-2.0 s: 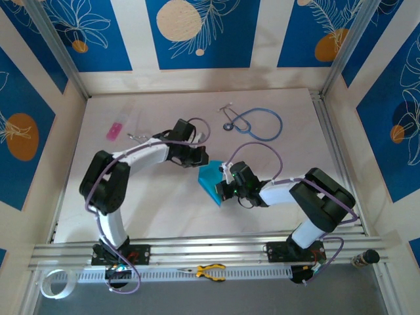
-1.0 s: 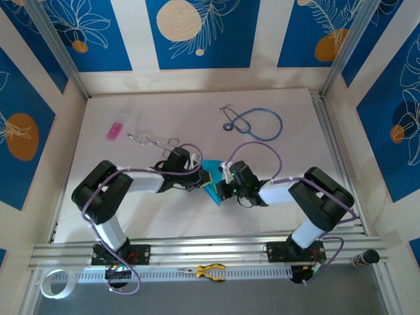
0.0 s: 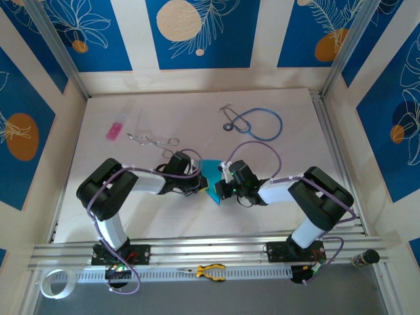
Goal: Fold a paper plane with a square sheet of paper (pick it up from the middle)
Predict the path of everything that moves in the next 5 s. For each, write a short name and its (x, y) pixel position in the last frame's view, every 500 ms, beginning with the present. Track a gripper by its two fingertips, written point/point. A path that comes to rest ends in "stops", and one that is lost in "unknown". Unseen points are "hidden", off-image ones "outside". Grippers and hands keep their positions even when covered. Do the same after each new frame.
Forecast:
robot's right gripper: (217, 186)/(218, 185) (219, 182)/(222, 182) (209, 192)/(209, 192) (209, 195)/(209, 195) (211, 197)/(211, 197) (212, 199)/(213, 199) (217, 203)/(217, 203) (225, 197)/(225, 197) (217, 186)/(217, 186) (219, 189)/(219, 189) (219, 190)/(220, 190)

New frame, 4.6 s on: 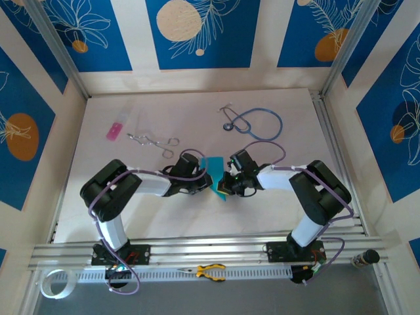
robot's left gripper: (212, 183)/(212, 183) (213, 184)/(214, 184) (209, 184)/(210, 184) (200, 177)/(200, 177) (199, 174)/(200, 174) (207, 179)/(207, 179) stops
robot's right gripper: (219, 190)/(220, 190) (219, 190)/(220, 190) (219, 190)/(220, 190) (219, 190)/(219, 190) (220, 190)/(220, 190) (220, 190)/(220, 190) (211, 187)/(212, 187) (216, 193)/(216, 193) (210, 185)/(211, 185) (221, 198)/(222, 198) (231, 192)/(233, 192)

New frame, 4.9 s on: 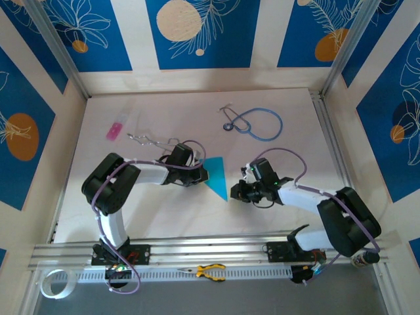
robot's left gripper: (208, 179)/(208, 179) (208, 182)/(208, 181) (205, 180)/(207, 180) (196, 174)/(202, 172) (196, 176)/(202, 173) (195, 176)/(201, 173) (191, 176)/(198, 172) (196, 176)/(203, 171) (200, 174)/(205, 169) (202, 174)/(206, 170) (204, 170)/(204, 170)
robot's right gripper: (231, 195)/(232, 195) (231, 185)/(236, 186) (231, 186)/(235, 187) (228, 185)/(234, 186) (220, 179)/(226, 181) (221, 180)/(225, 181) (222, 176)/(223, 177) stops

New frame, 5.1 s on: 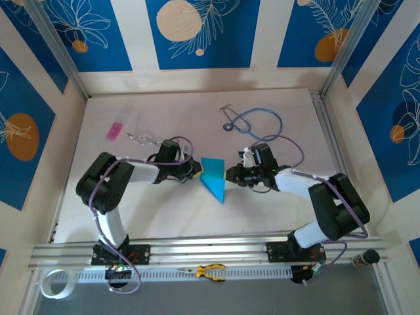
folded blue paper: (213, 177) (207, 175) (205, 175) stops
robot's left gripper: (203, 171)/(203, 170) (197, 169)/(198, 168) (197, 169)/(197, 169) (197, 169)/(197, 169) (196, 171)/(197, 169) (195, 170)/(197, 168) (196, 168)/(197, 168) (195, 169)/(197, 167) (190, 170)/(195, 165) (189, 169)/(193, 165) (194, 171)/(194, 171)
robot's right gripper: (225, 177)/(227, 178) (219, 183)/(225, 181) (210, 191)/(216, 184) (212, 186)/(216, 182) (215, 185)/(216, 184) stops

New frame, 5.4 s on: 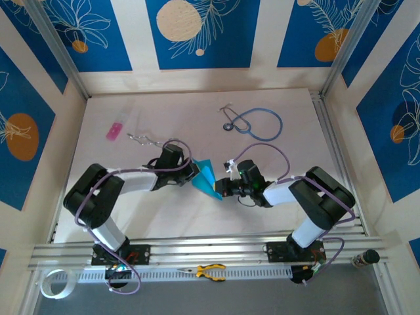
folded blue paper: (204, 178) (207, 178) (211, 177) (213, 177) (215, 176) (214, 177) (212, 179) stops
robot's left gripper: (198, 172)/(198, 171) (198, 177)/(199, 176) (199, 178)/(199, 178) (203, 176)/(203, 176) (207, 178)/(207, 178) (206, 180)/(206, 180) (204, 182)/(204, 182) (203, 183)/(203, 183) stops

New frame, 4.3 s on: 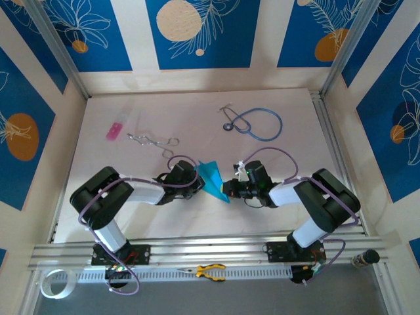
robot's left gripper: (203, 184)/(203, 184) (202, 184)/(202, 184) (203, 181)/(204, 180) (214, 177)/(215, 177) (214, 176)/(215, 176) (214, 176)/(215, 176) (214, 176)/(215, 175) (218, 175)/(219, 175) stops
robot's right gripper: (222, 188)/(222, 188) (222, 188)/(222, 188) (222, 188)/(222, 188) (222, 188)/(222, 188) (222, 188)/(222, 188) (222, 188)/(222, 188) (222, 188)/(222, 188) (222, 188)/(222, 188) (220, 190)/(222, 191) (223, 194)/(225, 195) (223, 196)/(225, 197)

